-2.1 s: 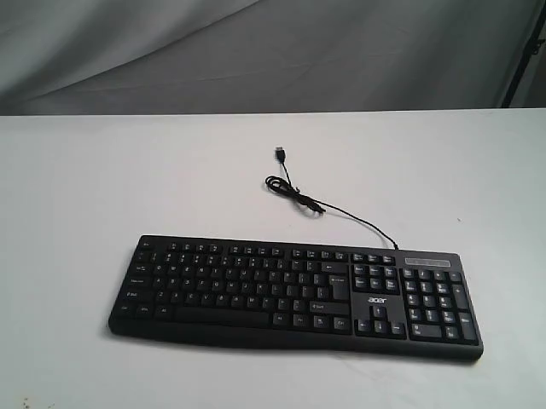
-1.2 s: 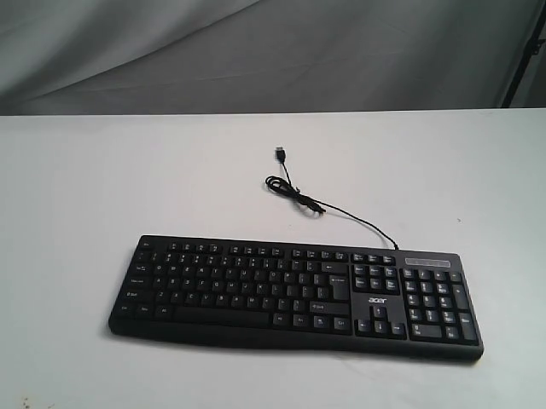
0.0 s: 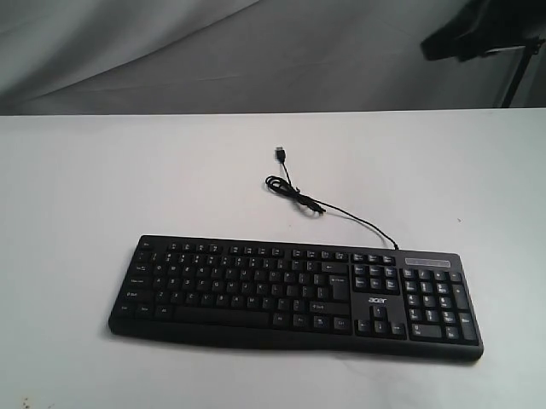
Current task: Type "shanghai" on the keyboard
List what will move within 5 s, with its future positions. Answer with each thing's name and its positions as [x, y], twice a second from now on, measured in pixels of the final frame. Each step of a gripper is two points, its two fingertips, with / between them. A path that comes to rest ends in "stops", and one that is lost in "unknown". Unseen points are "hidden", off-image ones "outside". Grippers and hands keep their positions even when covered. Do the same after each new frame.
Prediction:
robot's right gripper: [423, 46]/[423, 46] [214, 225]/[214, 225] [161, 249]/[161, 249] [160, 274]/[160, 274] [164, 281]/[164, 281] [181, 249]/[181, 249] [227, 273]/[227, 273] [223, 278]/[223, 278] [196, 254]/[196, 254] [151, 270]/[151, 270] [151, 278]/[151, 278]

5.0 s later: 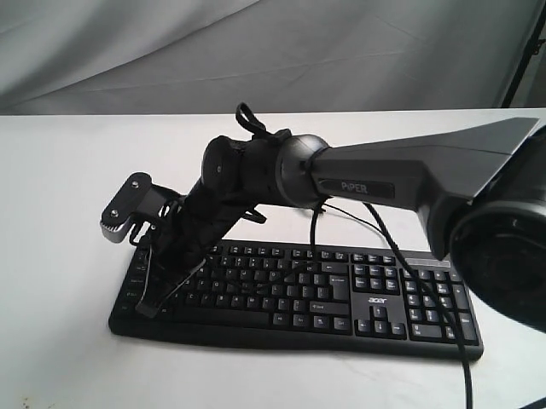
robot's right gripper: [151, 278]/[151, 278] [151, 281]/[151, 281] [204, 265]/[204, 265] [226, 287]/[226, 287] [228, 295]/[228, 295] [207, 279]/[207, 279] [209, 283]/[209, 283] [216, 271]/[216, 271] [224, 278]/[224, 278] [201, 254]/[201, 254] [151, 263]/[151, 263]

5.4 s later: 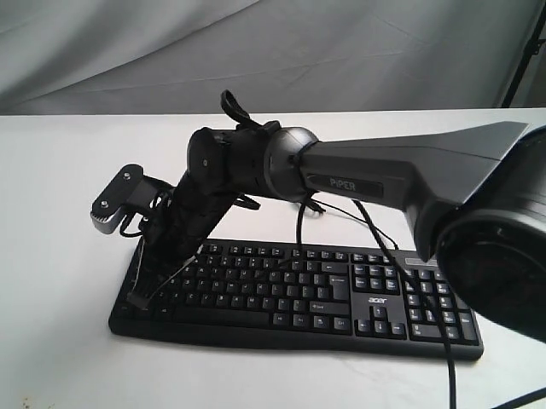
robot's right gripper: [148, 271]/[148, 271] [150, 279]/[150, 279] [208, 245]/[208, 245] [246, 255]/[246, 255] [252, 264]/[252, 264] [250, 244]/[250, 244] [267, 141]/[267, 141] [257, 100]/[257, 100] outside outside outside

